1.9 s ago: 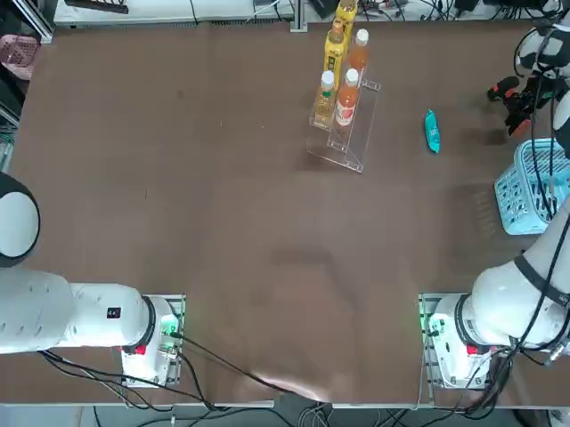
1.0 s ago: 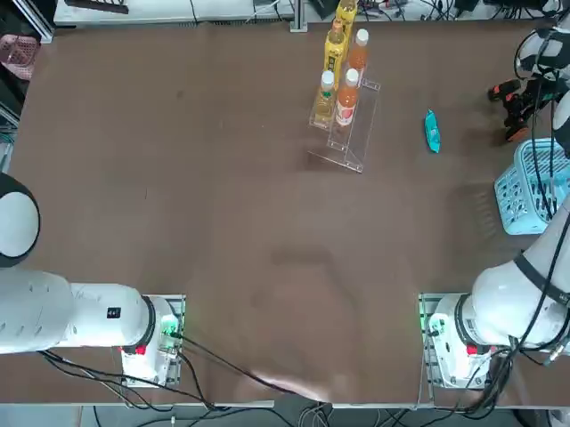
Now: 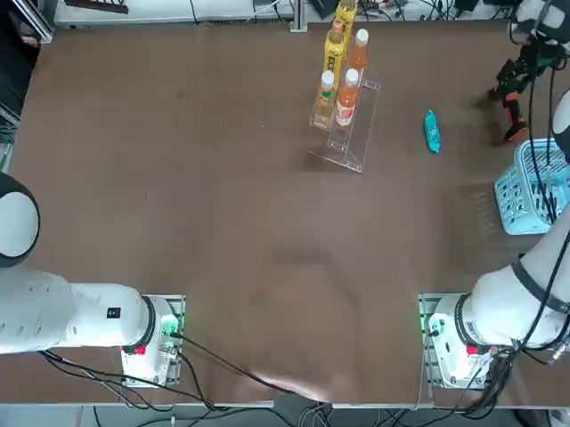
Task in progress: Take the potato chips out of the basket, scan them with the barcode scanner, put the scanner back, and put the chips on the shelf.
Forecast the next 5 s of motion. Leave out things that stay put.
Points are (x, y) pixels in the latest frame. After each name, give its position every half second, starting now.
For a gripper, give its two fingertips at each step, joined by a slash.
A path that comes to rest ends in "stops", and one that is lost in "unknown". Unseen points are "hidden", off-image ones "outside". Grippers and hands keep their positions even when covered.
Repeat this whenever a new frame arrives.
teal snack packet: (432, 131) (432, 131) (432, 131) (432, 131) (432, 131) (432, 131) (432, 131) (432, 131) (427, 122) (414, 115) (399, 110)
right gripper: (498, 94)/(519, 92) (457, 87)/(482, 82) (418, 111)/(443, 107) (415, 131)/(441, 127) (417, 132)/(442, 129) (419, 134)/(442, 130) (423, 136)/(439, 133) (425, 135)/(438, 133) (420, 129)/(433, 127) (407, 121)/(419, 121) (392, 115)/(404, 116)

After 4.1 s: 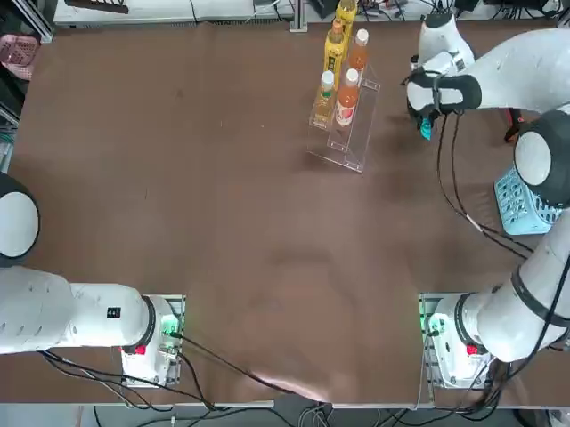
teal snack packet: (426, 119) (411, 114) (395, 109) (380, 103) (377, 105) (374, 109) (370, 116) (366, 120) (361, 123) stops
right gripper: (419, 126)/(431, 125) (403, 120)/(416, 120) (388, 113)/(400, 114) (373, 107)/(385, 109) (370, 109)/(382, 111) (367, 110)/(380, 113) (363, 111)/(380, 115) (367, 107)/(388, 111) (373, 102)/(397, 106) (417, 76)/(442, 80) (449, 48)/(477, 52)

